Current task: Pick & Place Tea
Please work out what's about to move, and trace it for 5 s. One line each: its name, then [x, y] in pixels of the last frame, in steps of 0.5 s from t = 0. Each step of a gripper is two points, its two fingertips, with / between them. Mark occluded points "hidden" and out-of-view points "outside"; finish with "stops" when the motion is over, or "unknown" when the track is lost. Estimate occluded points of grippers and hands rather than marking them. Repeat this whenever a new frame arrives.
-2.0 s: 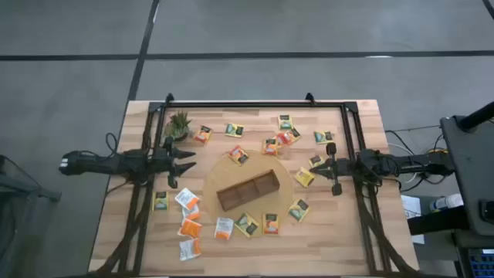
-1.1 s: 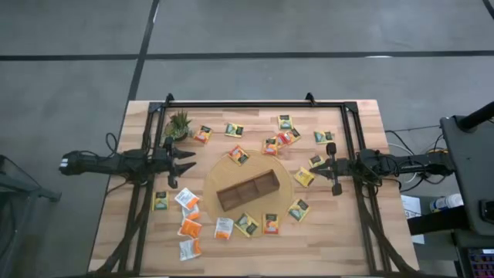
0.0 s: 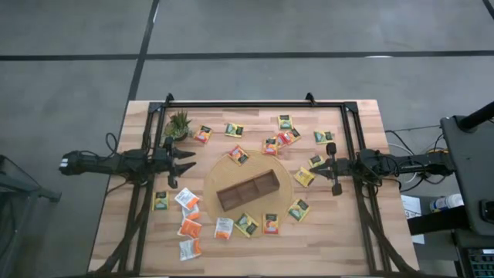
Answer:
robot's right gripper: [309, 171]/[309, 171] [309, 171]/[309, 171] [309, 171]/[309, 171] [309, 171]/[309, 171] [309, 171]/[309, 171] [309, 171]/[309, 171] [309, 171]/[309, 171] [309, 171]/[309, 171] [309, 170]/[309, 170] [348, 145]/[348, 145] [365, 134]/[365, 134]

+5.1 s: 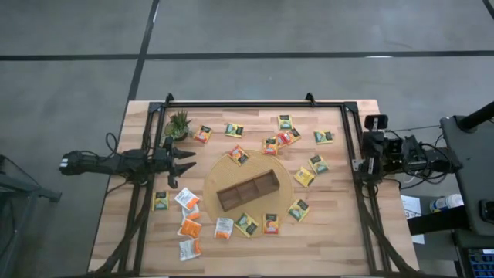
robot's right gripper: [362, 134]/[362, 134] [321, 142]/[321, 142] [287, 159]/[287, 159] [278, 183]/[278, 183] [278, 193]/[278, 193] [280, 194]/[280, 194] [280, 200]/[279, 195] [277, 220]/[275, 209] [275, 225]/[273, 215] [273, 217]/[273, 215] [272, 211]/[272, 211]

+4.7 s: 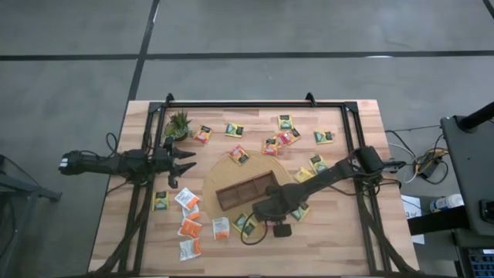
orange and yellow tea packet: [268, 220] hidden hidden hidden hidden [264, 183] stops
robot's right gripper: [273, 216]/[273, 216] [270, 199]/[270, 198] [268, 173]/[268, 173] [268, 172]/[268, 172] [270, 174]/[270, 174] [270, 175]/[269, 172] [271, 168]/[271, 161] [288, 136]/[295, 130] [309, 124]/[318, 121] [298, 124]/[305, 120] [299, 129]/[305, 126]

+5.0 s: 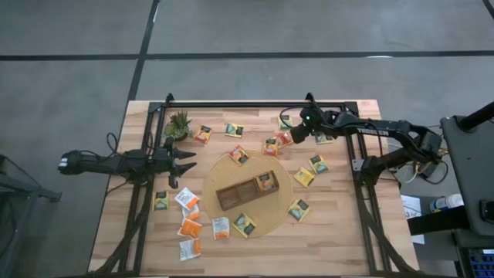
red and yellow tea packet: [283, 139] [281, 140] [281, 140] [281, 140] [280, 140] [280, 141] [280, 141] [276, 143] [275, 143] stops
robot's right gripper: [299, 129]/[305, 126] [295, 134]/[301, 131] [295, 135]/[300, 132] [295, 133]/[299, 130] [293, 136]/[297, 133] [295, 134]/[295, 134] [297, 134]/[297, 134] [292, 134]/[292, 134] [291, 134]/[291, 134] [287, 139]/[292, 133] [286, 142]/[293, 136]

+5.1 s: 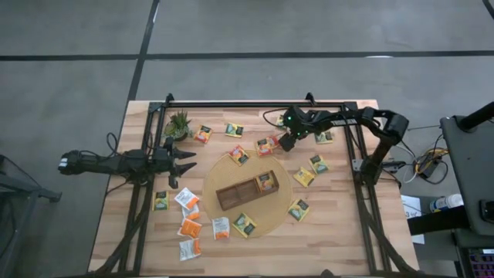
orange and yellow tea packet: [283, 139] [284, 137] [289, 138] [285, 144] [280, 151] [279, 152] [279, 152] [279, 152] [279, 151] [282, 146] [285, 142]
robot's right gripper: [287, 141]/[293, 136] [291, 135]/[291, 135] [295, 134]/[295, 134] [289, 137]/[289, 137] [282, 146]/[282, 146] [284, 144]/[285, 143] [281, 145]/[284, 137] [282, 146]/[284, 138] [281, 149]/[283, 142] [287, 138]/[287, 138] [285, 135]/[285, 135]

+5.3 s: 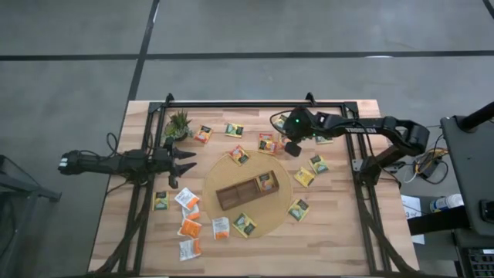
robot's right gripper: [285, 136]/[285, 136] [286, 139]/[287, 136] [286, 147]/[288, 139] [287, 147]/[288, 140] [286, 146]/[287, 139] [286, 146]/[287, 139] [286, 147]/[287, 140] [281, 147]/[282, 141] [287, 142]/[287, 142] [284, 141]/[284, 141] [280, 149]/[280, 149]

